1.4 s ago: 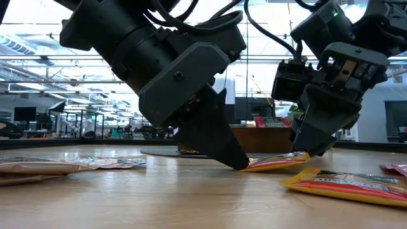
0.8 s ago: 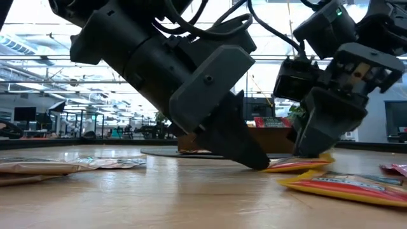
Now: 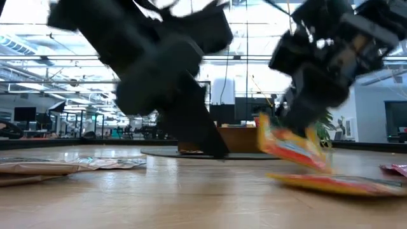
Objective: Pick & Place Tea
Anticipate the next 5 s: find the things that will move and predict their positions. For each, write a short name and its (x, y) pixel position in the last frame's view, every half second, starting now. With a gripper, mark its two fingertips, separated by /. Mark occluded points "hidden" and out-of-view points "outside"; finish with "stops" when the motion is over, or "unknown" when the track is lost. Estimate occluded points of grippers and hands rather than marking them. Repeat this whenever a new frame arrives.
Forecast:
yellow and red tea packet: (294, 145) (272, 134) (250, 123) (240, 122) (239, 129) (238, 135) (238, 135) (238, 135) hidden hidden hidden
yellow and red tea packet: (343, 184) (347, 184) (350, 183) stops
beige tea packet: (106, 163) (106, 163) (106, 163) (106, 163) (106, 163) (106, 163) (106, 163) (106, 163) (117, 162) (127, 160) (131, 160)
robot's left gripper: (227, 155)/(228, 157) (153, 119)/(152, 121) (141, 115)/(140, 117) (141, 113)/(140, 115) (138, 115)/(137, 117) (89, 137)/(86, 140) (80, 125)/(79, 128) (96, 145)/(95, 147) (77, 164)/(75, 166) (88, 178)/(86, 181) (109, 139)/(108, 141)
robot's right gripper: (278, 130)/(278, 130) (255, 71)/(255, 71) (240, 90)/(240, 90) (236, 126)/(236, 126) (231, 119)/(231, 118) (225, 79)/(222, 83) (211, 98)/(210, 98) (189, 141)/(187, 144) (179, 153)/(179, 163) (172, 158)/(174, 165) (164, 147)/(167, 154)

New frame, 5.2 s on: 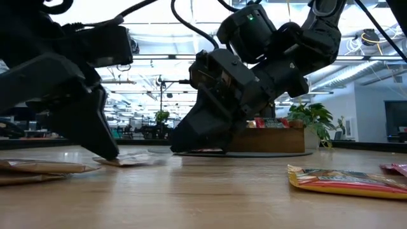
beige tea packet: (130, 160) (136, 160) (142, 160) (144, 160) (145, 158) (169, 135) (188, 118) (203, 107) (207, 119) (204, 117) (204, 123)
robot's left gripper: (117, 160)/(116, 162) (115, 174)/(114, 176) (109, 183)/(108, 184) (111, 183)/(111, 184) (115, 180)/(114, 181) (104, 130)/(100, 130) (84, 129)/(79, 128) (79, 130)/(74, 130) stops
robot's right gripper: (164, 148)/(167, 154) (167, 154)/(171, 160) (171, 160)/(175, 164) (175, 187)/(179, 188) (176, 183)/(176, 183) (184, 122)/(184, 122) (199, 72)/(199, 72) (210, 101)/(210, 101) (214, 110)/(214, 110) (209, 111)/(209, 111) (206, 126)/(205, 125)

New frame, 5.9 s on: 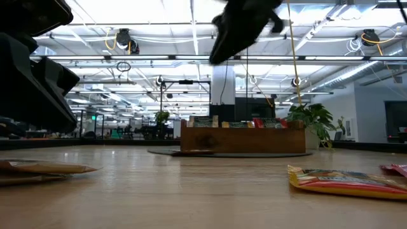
red strawberry tea packet: (401, 170) (401, 170) (401, 170) (401, 170) (401, 170) (401, 170) (401, 170) (401, 170) (401, 171) (401, 174) (394, 176)
robot's left gripper: (72, 130)/(66, 129) (142, 94)/(139, 90) (268, 42)/(269, 36) (384, 109)/(392, 105) (401, 132)/outside outside outside outside outside outside outside
robot's right gripper: (214, 69)/(213, 68) (370, 43)/(369, 43) outside outside outside outside outside outside outside outside outside

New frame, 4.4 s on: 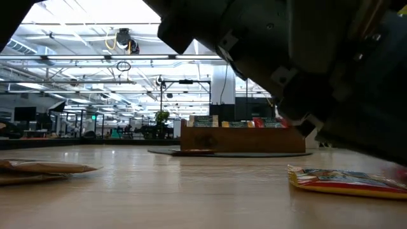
red strawberry tea packet: (402, 173) (396, 176) (391, 175) (392, 174) (396, 174) (394, 142) (356, 109) (284, 98) (277, 111) (273, 124) (272, 132)
robot's left gripper: outside outside outside outside outside outside (258, 145)/(255, 148) (237, 178)/(235, 183) (242, 175)/(240, 179) (262, 172)/(261, 176) (256, 175)/(255, 178)
robot's right gripper: outside outside outside outside outside outside (355, 78)/(355, 78) (287, 85)/(287, 85) (281, 97)/(281, 97) (275, 118)/(275, 118) (278, 119)/(277, 117)

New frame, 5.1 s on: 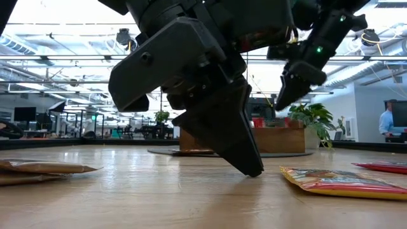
yellow and red tea packet: (347, 183) (347, 183) (347, 183) (356, 185) (376, 183) (390, 180) (396, 175) (383, 174) (356, 173) (345, 173) (328, 169)
robot's left gripper: (256, 175)/(255, 178) (272, 134)/(271, 136) (321, 177)/(322, 177) (335, 196)/(336, 196) (335, 198)/(337, 200) (325, 205)/(332, 211) (331, 174)/(342, 179) (349, 159)/(351, 160) (280, 156)/(295, 163) (280, 138)/(265, 189) (295, 154)/(287, 186)
robot's right gripper: (276, 115)/(276, 113) (293, 78)/(287, 84) (326, 125)/(311, 138) (343, 171)/(326, 184) (367, 157)/(347, 176) (403, 116)/(383, 134) outside outside/(391, 212) (402, 202)/(377, 211) (388, 199)/(364, 207) (353, 182)/(335, 192)

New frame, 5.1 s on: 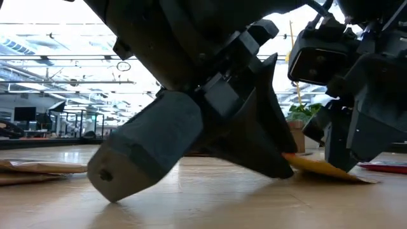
yellow and red tea packet: (324, 168) (273, 107) (254, 59) (234, 12) (231, 16) (235, 28) (240, 39) (245, 50) (237, 66) (240, 97) (244, 113)
robot's left gripper: (293, 158)/(288, 180) (254, 98)/(254, 101) (203, 5)/(203, 9) outside/(203, 6) (217, 16)/(217, 25) (219, 20)/(219, 29) (227, 31)/(227, 42) outside/(185, 25) (97, 29)/(97, 33) (104, 60)/(105, 60) (119, 62)/(120, 63)
robot's right gripper: (348, 175)/(330, 186) (324, 92)/(304, 114) (271, 6)/(261, 33) (253, 2)/(245, 45) (259, 15)/(251, 55) (260, 2)/(250, 43) (252, 28)/(251, 30) (263, 60)/(263, 60) (250, 75)/(250, 75) (252, 101)/(252, 101) (257, 120)/(257, 120)

